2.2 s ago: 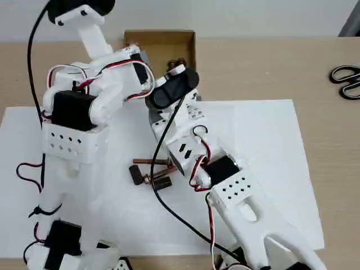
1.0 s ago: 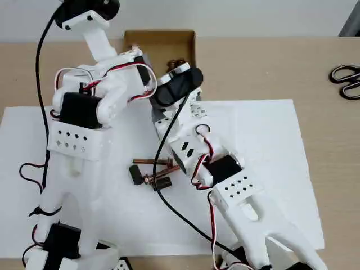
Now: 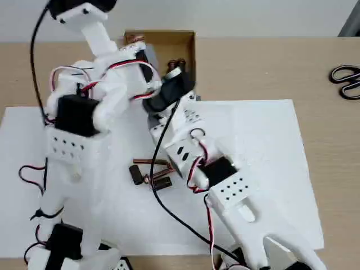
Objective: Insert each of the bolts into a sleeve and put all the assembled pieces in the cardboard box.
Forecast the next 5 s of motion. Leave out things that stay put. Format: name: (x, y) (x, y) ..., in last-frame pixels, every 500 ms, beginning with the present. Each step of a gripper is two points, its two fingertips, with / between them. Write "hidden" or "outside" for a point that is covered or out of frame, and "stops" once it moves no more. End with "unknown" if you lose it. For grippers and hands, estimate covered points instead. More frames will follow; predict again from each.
copper bolt: (148, 63) (133, 52) (142, 66) (151, 80) (156, 90) (154, 95) (156, 98) (167, 68) (171, 78) (174, 84) hidden
black sleeve: hidden hidden hidden hidden hidden hidden (162, 120) (176, 88) (175, 89) (174, 90) hidden
left gripper: (140, 53)/(151, 48) (123, 43)/(134, 38) (133, 57)/(144, 52) (143, 70)/(154, 66) (142, 80)/(168, 75) (123, 85)/(187, 76) (114, 57)/(173, 49) (57, 35)/(116, 17) (63, 42)/(121, 24) (57, 56)/(94, 45) (26, 88)/(37, 87)
right gripper: (150, 107)/(163, 101) (155, 120)/(168, 114) (156, 122)/(169, 116) (157, 124)/(170, 118) (158, 125)/(171, 119) (158, 125)/(171, 119) (156, 125)/(170, 118) (169, 96)/(183, 89) (167, 92)/(182, 88) (158, 69)/(173, 67) (152, 52)/(164, 50)

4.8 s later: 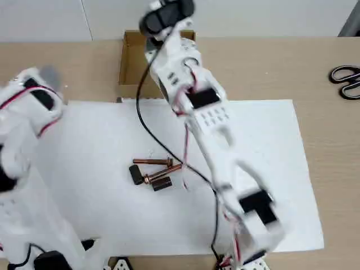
left gripper: (44, 70)/(54, 69) (5, 110)/(17, 109) (16, 120)/(27, 119) (30, 127)/(41, 128) (92, 139)/(104, 144) (103, 147)/(110, 182) (139, 147)/(136, 165) (152, 155)/(149, 168) (152, 146)/(150, 157) (121, 121)/(124, 128) (60, 83)/(69, 86)
right gripper: (148, 42)/(160, 39) (156, 64)/(167, 62) (161, 70)/(175, 68) (146, 87)/(166, 80) (152, 110)/(173, 101) (201, 132)/(222, 127) (213, 140)/(233, 136) (212, 140)/(233, 136) (212, 140)/(233, 136) (197, 159)/(215, 150) (166, 196)/(176, 177)

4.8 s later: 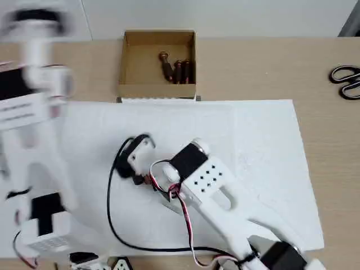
right gripper: (168, 197)/(179, 179) (164, 193)/(169, 174) (161, 199)/(167, 180) (158, 200)/(166, 182) (155, 195)/(163, 177) (157, 192)/(164, 175) (159, 191)/(163, 175) (161, 191)/(163, 176) (162, 188)/(164, 173) (161, 190)/(162, 174) (161, 190)/(161, 178)

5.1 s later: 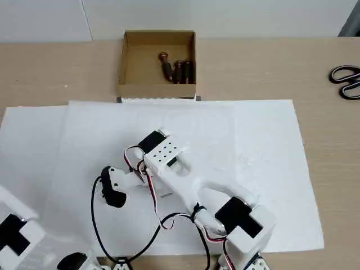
copper bolt: hidden hidden (22, 99) (92, 71) (120, 94) (119, 101) (120, 102) hidden hidden hidden hidden
black sleeve: hidden hidden hidden (157, 97) (152, 119) (145, 127) hidden hidden hidden hidden hidden
left gripper: outside outside (16, 94)/(25, 91) (83, 65)/(97, 62) (112, 91)/(125, 87) (111, 98)/(124, 94) (112, 98)/(125, 94) (82, 91)/(115, 77) (51, 83)/(105, 59) (11, 119)/(43, 102) (13, 145)/(36, 138)
right gripper: (161, 190)/(161, 178) (153, 149)/(157, 137) (147, 112)/(155, 101) (148, 101)/(164, 94) (143, 120)/(157, 114) (137, 129)/(151, 123) (132, 140)/(145, 132) (139, 126)/(152, 119) (146, 113)/(158, 106) (155, 72)/(166, 67) (157, 79)/(167, 74)

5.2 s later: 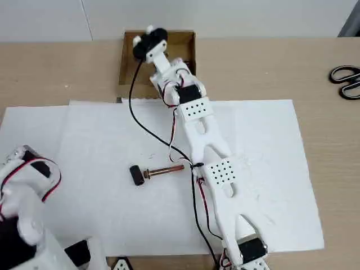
copper bolt: (164, 171) (164, 171) (164, 171) (164, 171) (164, 169) (165, 167) (166, 164) (176, 153) (191, 137) (206, 121) (212, 114)
left gripper: (14, 155)/(33, 152) (33, 161)/(49, 162) (36, 161)/(53, 162) (39, 162)/(57, 161) (42, 161)/(61, 160) (45, 160)/(65, 160) (48, 158)/(68, 159) (65, 162)/(85, 162) (92, 170)/(110, 169) (118, 178)/(135, 175) (125, 174)/(140, 171)
right gripper: (157, 82)/(167, 76) (156, 87)/(177, 72) (159, 126)/(171, 110) (163, 164)/(165, 147) (165, 178)/(162, 161) (165, 174)/(163, 160) (166, 170)/(164, 159) (174, 157)/(174, 149) (187, 140)/(191, 132) (200, 122)/(208, 116) (204, 115)/(214, 109)

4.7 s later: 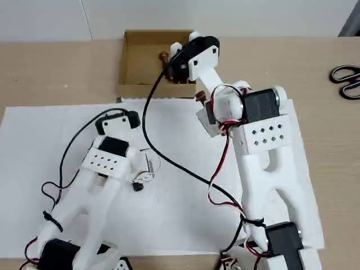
copper bolt: (212, 114) (212, 114) (211, 115) (194, 119) (167, 126) (158, 99) (150, 99) (148, 104) (147, 110) (145, 114) (146, 110)
black sleeve: (136, 181) (129, 168) (123, 156) (115, 139) (106, 119) (115, 126) (137, 135) (139, 134) (138, 133) (139, 134) (141, 135)
left gripper: (128, 181)/(145, 178) (123, 169)/(137, 166) (117, 157)/(130, 154) (109, 139)/(123, 137) (99, 118)/(116, 116) (108, 127)/(123, 123) (133, 132)/(143, 137) (135, 131)/(145, 138) (133, 130)/(143, 137) (134, 131)/(144, 138) (137, 131)/(147, 138)
right gripper: (205, 115)/(214, 109) (204, 115)/(214, 109) (204, 115)/(213, 110) (188, 120)/(198, 115) (161, 128)/(172, 123) (149, 95)/(163, 93) (139, 94)/(154, 93) (138, 99)/(152, 98) (137, 106)/(151, 104) (135, 110)/(150, 107) (138, 108)/(152, 105)

